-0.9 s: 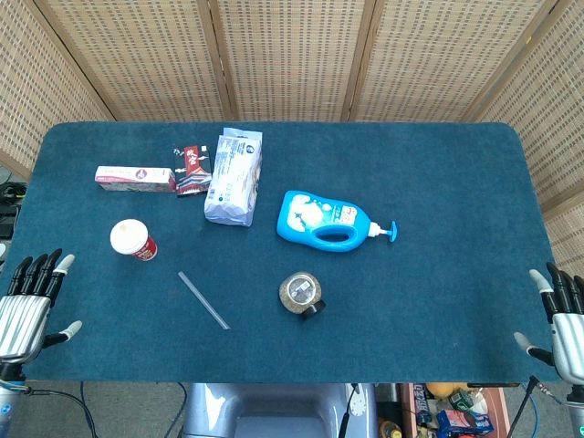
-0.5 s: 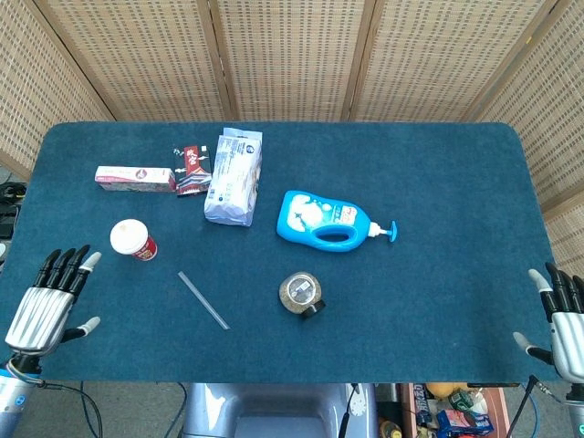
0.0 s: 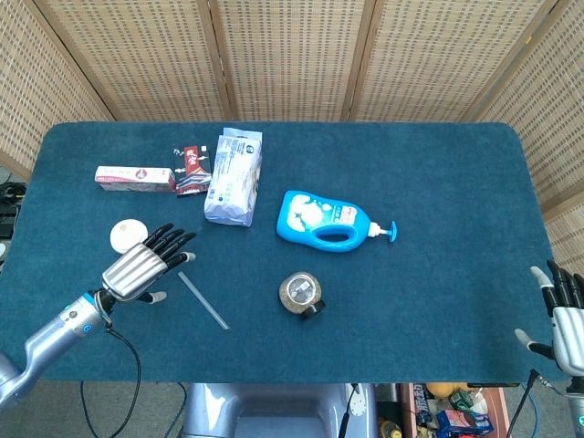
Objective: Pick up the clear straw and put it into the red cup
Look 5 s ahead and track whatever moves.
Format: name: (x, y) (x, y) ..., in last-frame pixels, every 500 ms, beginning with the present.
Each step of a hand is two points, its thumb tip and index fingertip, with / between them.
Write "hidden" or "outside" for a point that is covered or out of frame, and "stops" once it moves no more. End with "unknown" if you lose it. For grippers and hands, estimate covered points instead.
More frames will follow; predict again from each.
clear straw: (203, 300) (203, 300) (203, 300) (203, 300) (203, 300) (204, 299) (203, 296) (203, 283) (170, 245) (110, 203) (84, 200)
left robot hand: (164, 295)/(193, 256) (172, 283)/(187, 266) (176, 281)/(189, 268) (179, 280)/(190, 270) (180, 281)/(190, 271) (180, 282)/(188, 273) (179, 276)/(183, 270) (177, 259)/(181, 254) (148, 222)/(152, 216) (89, 185)/(94, 179) (64, 182)/(70, 177)

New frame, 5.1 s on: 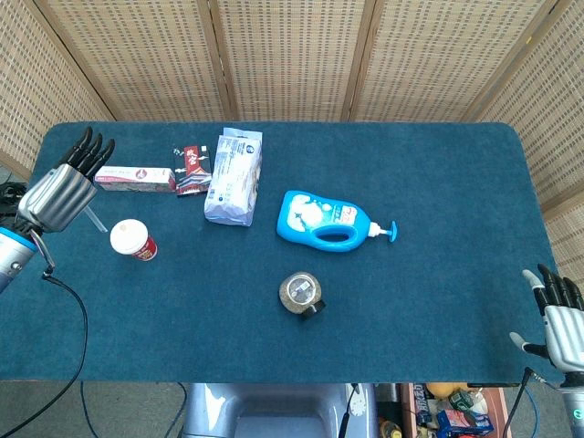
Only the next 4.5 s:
clear straw: (80, 202) (93, 200) (97, 199) (102, 200) (105, 206) (114, 210) (120, 216) (122, 220) stops
left robot hand: (61, 183)/(67, 178) (73, 182)/(78, 176) (79, 181)/(85, 175) (86, 183)/(92, 177) (88, 188)/(95, 182) (96, 192)/(102, 186) (105, 197)/(110, 191) (103, 201)/(132, 190) (87, 203)/(148, 178) (76, 203)/(130, 168)

